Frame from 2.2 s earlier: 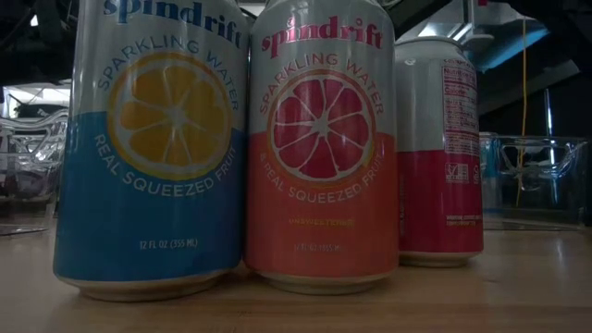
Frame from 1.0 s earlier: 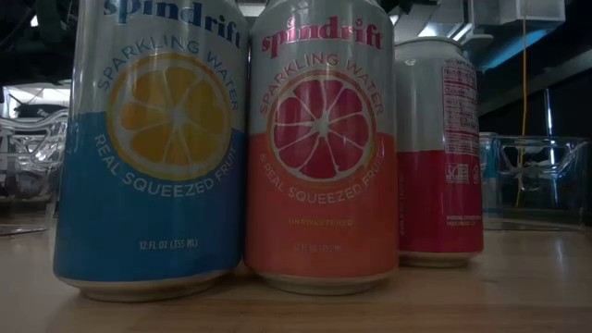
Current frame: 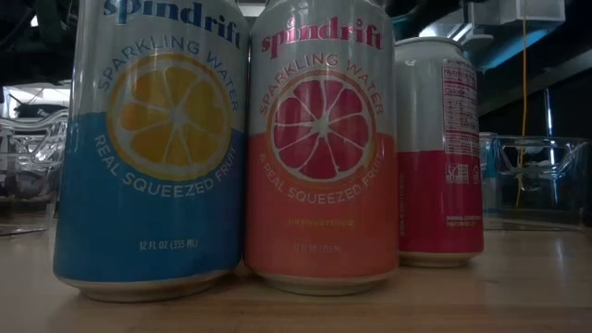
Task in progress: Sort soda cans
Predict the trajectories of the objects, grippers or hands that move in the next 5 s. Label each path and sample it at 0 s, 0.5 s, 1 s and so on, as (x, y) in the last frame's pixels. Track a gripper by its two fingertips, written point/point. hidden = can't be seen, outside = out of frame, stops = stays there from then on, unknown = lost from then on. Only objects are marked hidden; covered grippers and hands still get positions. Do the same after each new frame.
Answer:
slim teal and pink can: hidden hidden (499, 98) (507, 141) (508, 164) (503, 168) (487, 169) stops
right gripper: outside outside (501, 73)/(469, 53) (510, 114)/(478, 93) (513, 135)/(481, 117) (511, 137)/(476, 123) (512, 133)/(462, 121) (485, 89)/(444, 79) (453, 42)/(423, 30) outside outside

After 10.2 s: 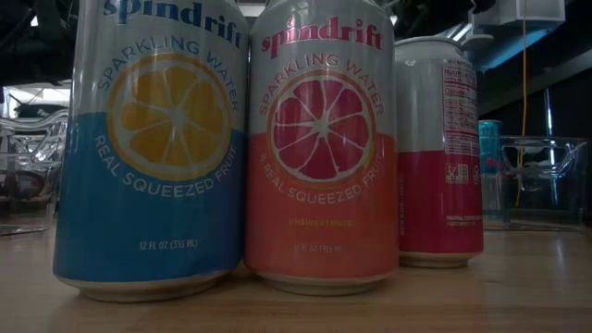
slim teal and pink can: (486, 169) (486, 169) (491, 169) (496, 169) (498, 169) (497, 169) (496, 169) (496, 169) (501, 169) (502, 169) (495, 169)
right gripper: outside (426, 106)/(388, 104) (445, 126)/(408, 123) (462, 142)/(425, 138) (464, 144)/(425, 141) (465, 135)/(425, 131) (467, 111)/(429, 108) (492, 110)/(451, 108) (509, 132)/(465, 128) (509, 135)/(465, 130) (492, 107)/(452, 103)

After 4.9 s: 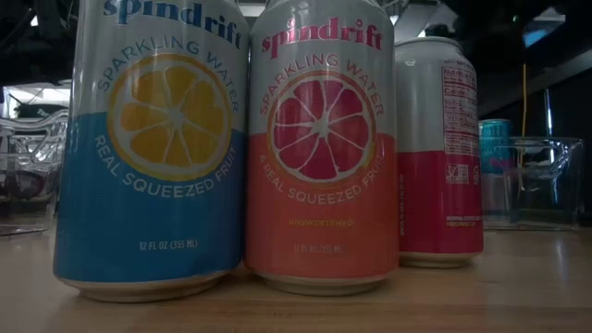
slim teal and pink can: (495, 169) (495, 169) (495, 169) (493, 168) (477, 165) hidden hidden hidden hidden hidden hidden
right gripper: (492, 107)/(451, 104) (492, 105)/(453, 102) (510, 130)/(466, 123) (509, 143)/(472, 135) (499, 137)/(460, 131) (467, 116)/(433, 111) (439, 97)/(407, 93) outside outside outside outside

